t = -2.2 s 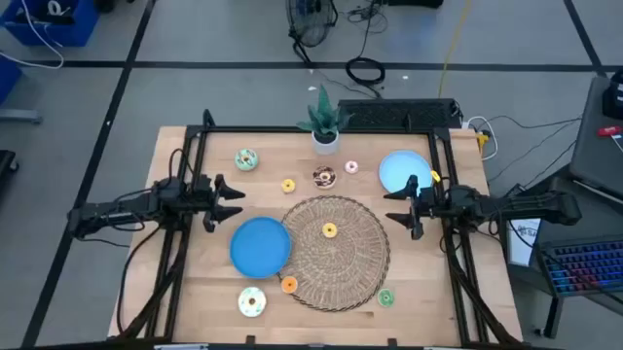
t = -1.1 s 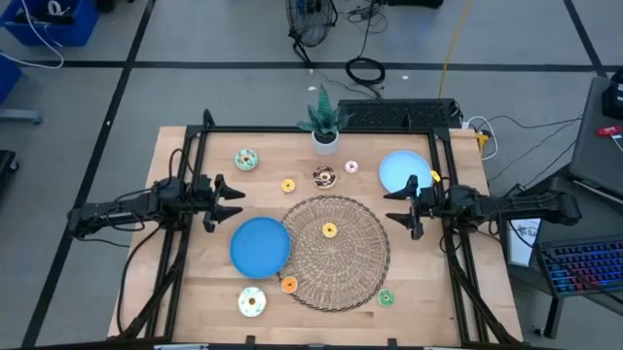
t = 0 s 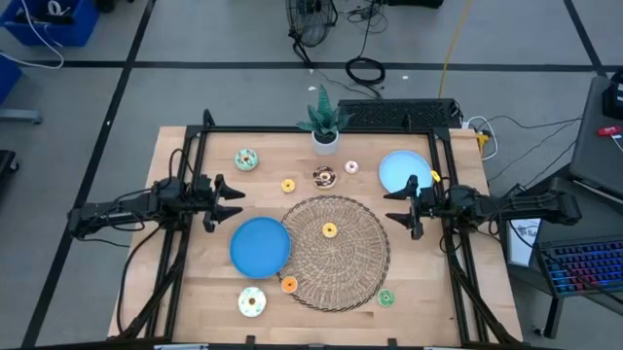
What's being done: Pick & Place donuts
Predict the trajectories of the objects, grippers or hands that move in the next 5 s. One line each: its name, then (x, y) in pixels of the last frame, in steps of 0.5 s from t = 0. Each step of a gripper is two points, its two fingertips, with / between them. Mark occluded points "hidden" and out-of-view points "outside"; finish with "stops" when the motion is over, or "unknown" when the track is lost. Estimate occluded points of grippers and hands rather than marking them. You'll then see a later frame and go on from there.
robot's right gripper: (385, 212)/(385, 197) (385, 212)/(385, 197) (385, 212)/(385, 197) (385, 212)/(385, 197) (385, 212)/(385, 197) (385, 212)/(385, 197) (385, 212)/(385, 197) (385, 212)/(385, 197) (389, 206)/(387, 193) (390, 204)/(388, 191) (389, 233)/(381, 218)

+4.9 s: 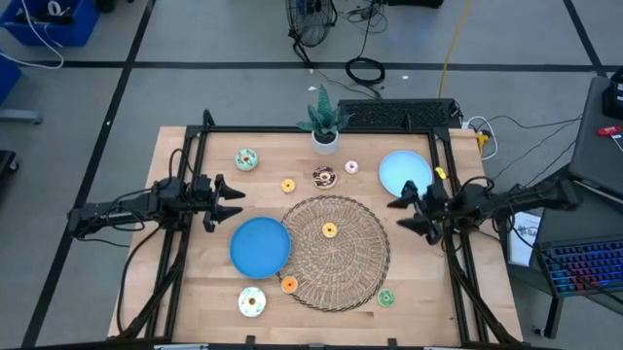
robot's right gripper: (395, 221)/(387, 207) (363, 279)/(364, 262) (393, 300)/(405, 289) (382, 300)/(393, 289) (381, 301)/(391, 291) (385, 295)/(396, 285) (386, 282)/(398, 271) (393, 292)/(405, 280) (387, 293)/(399, 282) stops

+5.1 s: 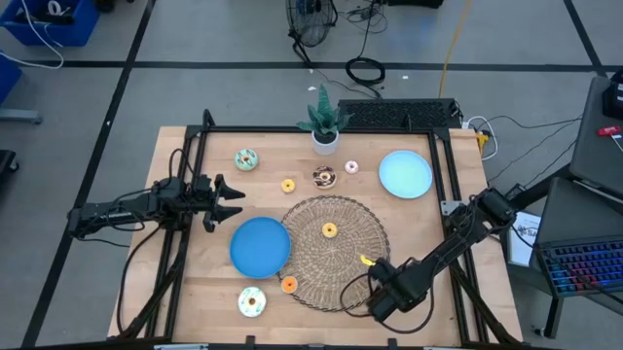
robot's right gripper: (388, 290)/(399, 279) (387, 294)/(399, 283) (388, 293)/(399, 283) (390, 286)/(396, 280) (379, 251)/(385, 243) (371, 225)/(377, 217) (356, 188)/(361, 180) (395, 148)/(403, 143) (410, 164)/(418, 160) (416, 177)/(424, 174) (418, 181)/(426, 178)

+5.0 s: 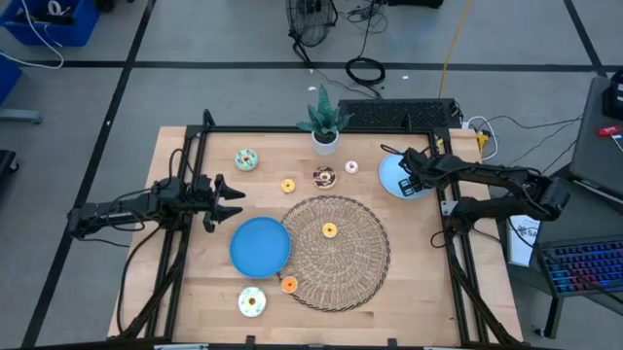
robot's right gripper: (418, 181)/(426, 178) (416, 182)/(429, 176) (415, 179)/(428, 173) (393, 174)/(404, 169) (378, 177)/(388, 171) (363, 187)/(366, 179) (364, 199)/(365, 188) (364, 215)/(362, 201) (342, 229)/(342, 213) (330, 229)/(332, 213) (330, 233)/(332, 219)

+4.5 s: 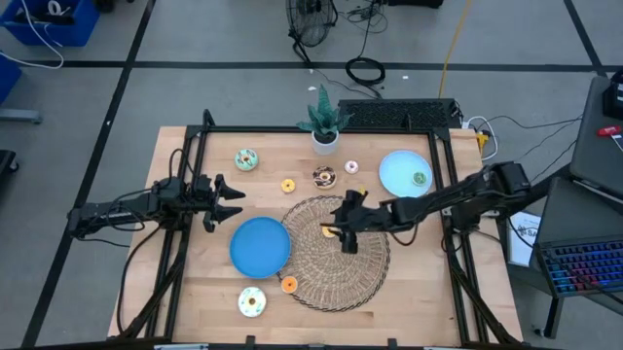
small yellow donut: (330, 230) (330, 230) (330, 230) (330, 230) (330, 230) (330, 230) (331, 225) (341, 219) (346, 217) (350, 218) (355, 221)
robot's right gripper: (330, 229)/(332, 213) (330, 233)/(332, 219) (328, 237)/(330, 221) (327, 237)/(329, 221) (328, 235)/(330, 223) (328, 235)/(330, 223) (329, 230)/(330, 218) (342, 223)/(343, 211) (347, 221)/(349, 210) (348, 230)/(349, 219) (355, 226)/(357, 216)

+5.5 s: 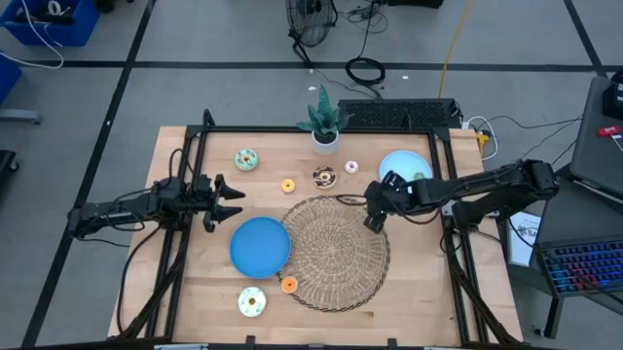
robot's right gripper: (368, 206)/(374, 197) (379, 199)/(385, 191) (392, 186)/(401, 178) (405, 182)/(414, 178) (400, 184)/(410, 180) (404, 188)/(413, 184) (404, 190)/(414, 186) (400, 191)/(411, 186) (395, 189)/(408, 183) (386, 185)/(397, 179) (367, 196)/(372, 187)

